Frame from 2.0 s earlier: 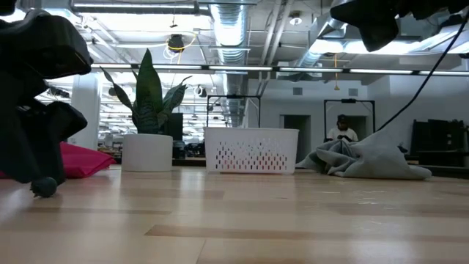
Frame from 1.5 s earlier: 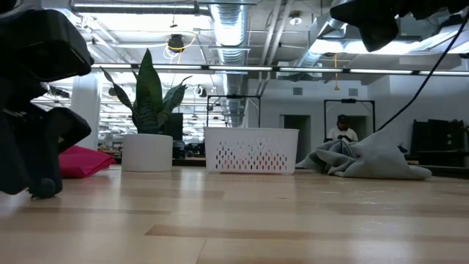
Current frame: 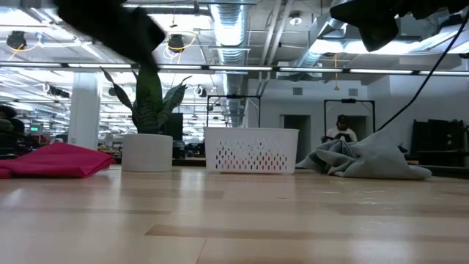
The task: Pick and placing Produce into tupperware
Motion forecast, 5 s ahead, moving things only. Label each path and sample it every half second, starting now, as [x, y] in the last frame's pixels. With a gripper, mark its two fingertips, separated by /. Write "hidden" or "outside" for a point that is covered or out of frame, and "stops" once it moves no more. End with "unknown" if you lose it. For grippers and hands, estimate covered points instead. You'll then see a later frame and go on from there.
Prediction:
dark round toy berry: [147, 60] [217, 23] [229, 40] [234, 81] [244, 111] [247, 125] hidden hidden hidden hidden hidden
robot's left gripper: [153, 73]/[147, 69] [234, 21]/[233, 19] [236, 48]/[237, 47] [243, 84]/[244, 82] [250, 117]/[252, 115] [252, 131]/[253, 130] [251, 135]/[256, 130] [260, 110]/[266, 100] outside outside outside
robot's right gripper: outside/[333, 14] outside/[333, 14] outside/[333, 14] outside/[331, 15] outside/[331, 15] outside/[333, 15] outside/[335, 13] outside/[329, 16] outside outside outside

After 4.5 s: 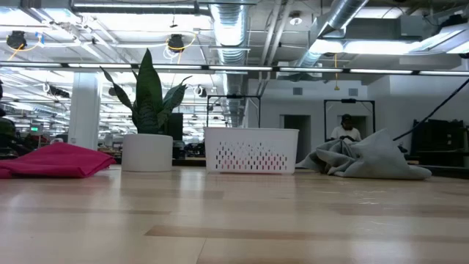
robot's left gripper: outside outside outside outside outside [66, 15]/outside [84, 52]/[30, 29] [92, 38]/[41, 18] [61, 22]/outside [43, 28]/outside [83, 44]/[22, 24]
robot's right gripper: outside outside outside/[391, 16] [440, 2]/[403, 26] [418, 27]/[389, 47] [403, 36]/[378, 54] [387, 55]/[368, 68] [398, 44]/[373, 59] [403, 44]/[376, 57] [383, 60]/[366, 71] [381, 65]/[364, 74]

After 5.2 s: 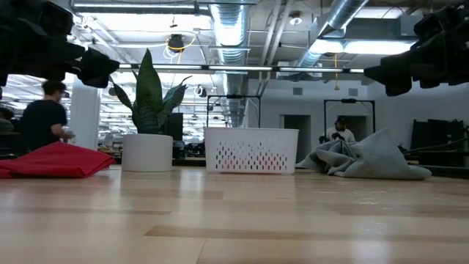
robot's left gripper: [115, 65]/[81, 53] [125, 67]/[101, 50] [128, 81]/[112, 70] [127, 81]/[111, 72] [127, 83]/[111, 75] [127, 98]/[109, 91] [127, 99]/[110, 92] [127, 98]/[110, 91] [124, 63]/[107, 49] stops
robot's right gripper: [380, 64]/[364, 74] [380, 54]/[363, 66] [373, 68]/[361, 78] [373, 67]/[361, 76] [373, 67]/[361, 76] [373, 67]/[361, 76] [373, 67]/[361, 76] [373, 67]/[361, 76] [375, 57]/[363, 68] stops

